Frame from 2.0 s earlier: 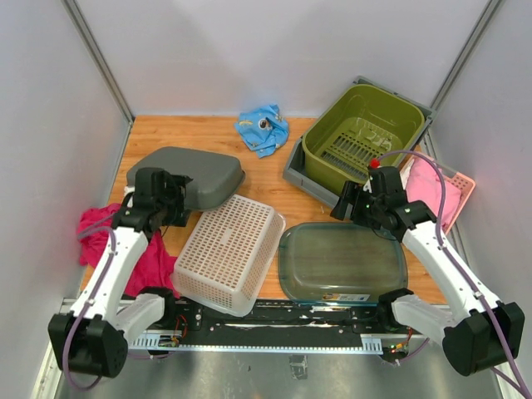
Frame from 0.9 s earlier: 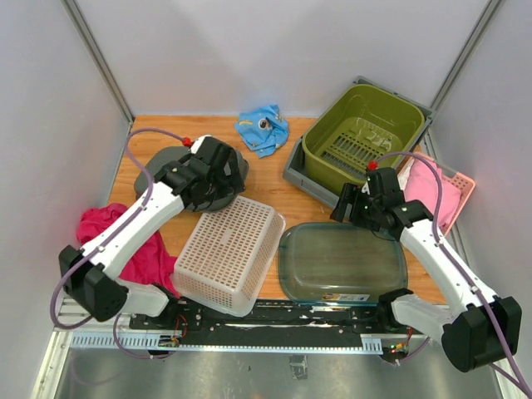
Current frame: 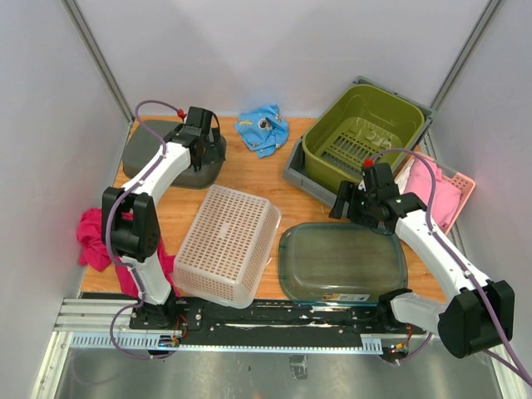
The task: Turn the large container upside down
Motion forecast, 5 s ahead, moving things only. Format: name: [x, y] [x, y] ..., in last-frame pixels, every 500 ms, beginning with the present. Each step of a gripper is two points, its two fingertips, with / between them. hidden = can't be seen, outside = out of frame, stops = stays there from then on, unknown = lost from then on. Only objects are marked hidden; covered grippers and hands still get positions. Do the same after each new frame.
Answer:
dark grey tub: [174, 154] [174, 154] [171, 144] [170, 137] stops
white perforated basket: [227, 245] [227, 245] [227, 245] [227, 245] [227, 245] [226, 244] [222, 230] [217, 219] [213, 220] [211, 220] [209, 219]
robot's left gripper: [190, 165]/[217, 159] [182, 183]/[207, 174] [186, 169]/[209, 159] [189, 155]/[214, 149] [236, 185]/[267, 191] [220, 247]/[249, 247] [206, 202]/[234, 196] [174, 226]/[200, 213] [186, 244]/[208, 230] [199, 236]/[219, 223] [185, 191]/[209, 179]
robot's right gripper: [331, 215]/[354, 221] [331, 215]/[354, 220] [332, 214]/[356, 219] [336, 212]/[360, 218] [328, 214]/[352, 219] [301, 226]/[323, 223] [276, 237]/[296, 228] [260, 235]/[280, 225] [247, 217]/[265, 208] [236, 193]/[254, 186] [255, 248]/[270, 231]

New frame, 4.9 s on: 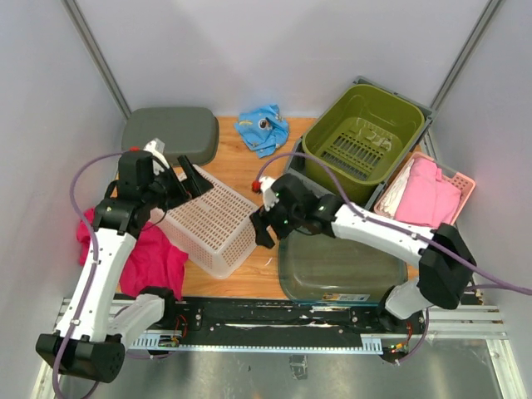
white perforated basket: [209, 220] [202, 213] [197, 208] [193, 206] [179, 199] [168, 194] stops
translucent teal tub: [343, 263] [343, 263] [343, 263] [343, 263] [343, 263] [343, 263] [308, 263] [276, 266] [267, 266] [264, 266] [257, 267]
olive green basket: [362, 141] [362, 141] [362, 141] [362, 141] [362, 141] [362, 141] [358, 143] [356, 143] [351, 142] [345, 141] [344, 141]
large grey bin: [359, 151] [359, 151] [359, 151] [359, 151] [359, 151] [359, 151] [355, 152] [353, 152] [349, 151] [344, 150] [343, 150]
robot's left gripper: [188, 197]/[212, 185] [173, 187]/[199, 173] [195, 207]/[222, 200] [231, 226]/[257, 228] [219, 203]/[243, 196] [207, 189]/[231, 180] [201, 186]/[226, 178] [207, 167]/[232, 160] [192, 202]/[219, 193] [181, 214]/[208, 204] [184, 194]/[211, 187]
robot's right gripper: [257, 241]/[272, 225] [237, 229]/[252, 212] [254, 203]/[273, 191] [318, 222]/[344, 213] [369, 227]/[398, 236] [377, 235]/[403, 250] [351, 236]/[370, 250] [312, 248]/[330, 260] [304, 245]/[323, 255] [306, 241]/[325, 249] [308, 253]/[327, 261]

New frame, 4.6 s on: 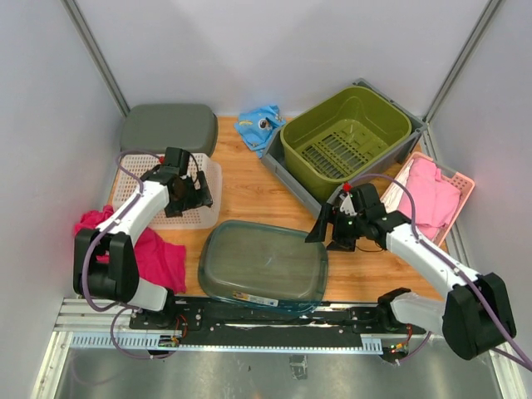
white perforated basket: [167, 191] [168, 191] [167, 191] [160, 189] stops
translucent teal tub: [263, 266] [255, 268] [244, 268] [218, 262] [204, 262] [198, 262] stops
olive green basket: [344, 141] [344, 141] [344, 141] [344, 141] [344, 141] [344, 141] [344, 141] [344, 141] [344, 141] [347, 135] [354, 115]
magenta cloth: [130, 250] [130, 252] [128, 253] [116, 254] [111, 253] stops
robot's left gripper: [181, 214]/[208, 204] [183, 187]/[210, 179] [183, 188]/[211, 181] [189, 189]/[216, 183] [195, 187]/[222, 182] [243, 166]/[273, 170] [308, 154]/[331, 173] [310, 173]/[318, 203] [257, 154]/[282, 172] [245, 216]/[269, 224] [263, 206]/[285, 213]
robot's right gripper: [306, 240]/[326, 248] [306, 255]/[325, 263] [279, 260]/[299, 266] [251, 250]/[271, 253] [233, 256]/[252, 255] [316, 210]/[342, 213] [376, 186]/[398, 202] [367, 178]/[386, 192] [308, 156]/[329, 150] [300, 172]/[308, 168] [326, 157]/[328, 156]

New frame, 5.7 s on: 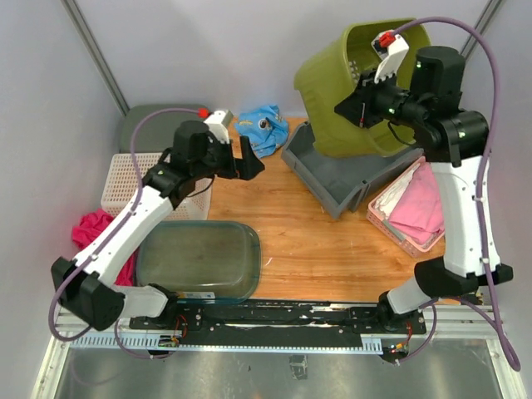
olive green basket: [364, 89] [281, 118] [247, 122] [242, 138] [241, 154] [245, 149] [248, 143] [251, 138] [256, 140] stops
robot's left gripper: [238, 162]/[264, 166] [178, 158]/[207, 152] [143, 164]/[173, 149] [132, 155]/[165, 144] [143, 148]/[178, 145] [167, 147]/[198, 150] [183, 149]/[210, 151] [195, 149]/[218, 151] [210, 151]/[230, 153] [205, 155]/[228, 155] [204, 168]/[227, 172]
robot's right gripper: [335, 108]/[337, 107] [285, 134]/[286, 133] [258, 118]/[258, 118] [248, 125]/[248, 126] [247, 127]/[246, 128] [254, 115]/[252, 123] [266, 100]/[271, 110] [289, 95]/[302, 103] [310, 114]/[326, 124] [330, 132]/[350, 141] [371, 162]/[398, 172]

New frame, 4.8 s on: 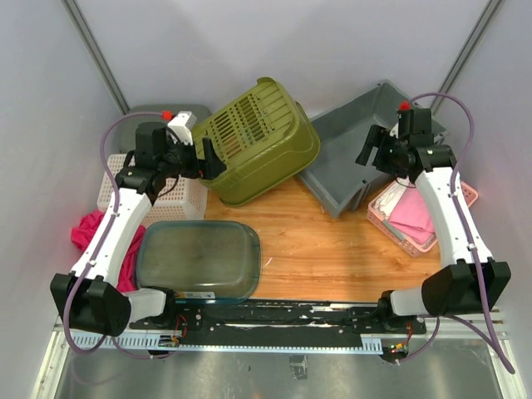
olive green basket: [256, 143] [257, 145] [257, 146] [258, 147] [258, 147] [258, 147] [257, 144] [248, 136] [246, 132] [255, 140] [258, 142]
large grey bin: [364, 149] [360, 150] [357, 151] [355, 151] [355, 151] [354, 151] [347, 153] stops
robot's left gripper: [202, 163]/[226, 166] [207, 173]/[230, 177] [209, 174]/[231, 181] [217, 171]/[240, 181] [268, 126]/[292, 140] [288, 134]/[289, 134] [283, 117]/[283, 117] [271, 93]/[271, 93] [255, 90]/[281, 83] [237, 91]/[270, 86] [222, 157]/[253, 159]
robot's right gripper: [358, 161]/[383, 169] [374, 167]/[395, 177] [390, 171]/[393, 173] [389, 170]/[392, 172] [388, 169]/[392, 171] [388, 168]/[392, 170] [389, 159]/[392, 160] [383, 140]/[409, 148] [349, 138]/[373, 143] [338, 149]/[361, 153] [305, 144]/[328, 148]

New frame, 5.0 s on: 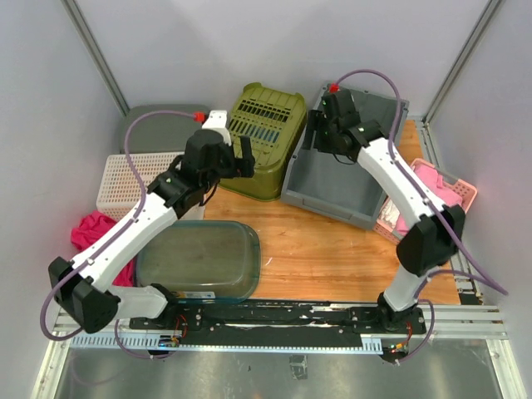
large grey bin: [343, 155] [344, 155] [346, 155] [336, 152] [320, 148] [306, 143] [319, 148] [319, 150] [319, 150] [320, 150] [329, 150]
robot's left gripper: [222, 157]/[253, 158] [222, 174]/[252, 175] [223, 174]/[253, 176] [222, 164]/[252, 166] [232, 165]/[260, 169] [237, 165]/[265, 170] [243, 155]/[271, 159] [250, 152]/[277, 156] [253, 150]/[279, 152] [258, 152]/[284, 151] [265, 157]/[289, 156]
robot's right gripper: [305, 144]/[328, 148] [299, 145]/[313, 150] [302, 145]/[305, 146] [303, 125]/[306, 127] [308, 128]/[309, 131] [314, 114]/[314, 117] [346, 146]/[343, 153] [356, 163]/[361, 176] [366, 133]/[386, 146] [348, 129]/[371, 137] [356, 132]/[359, 133]

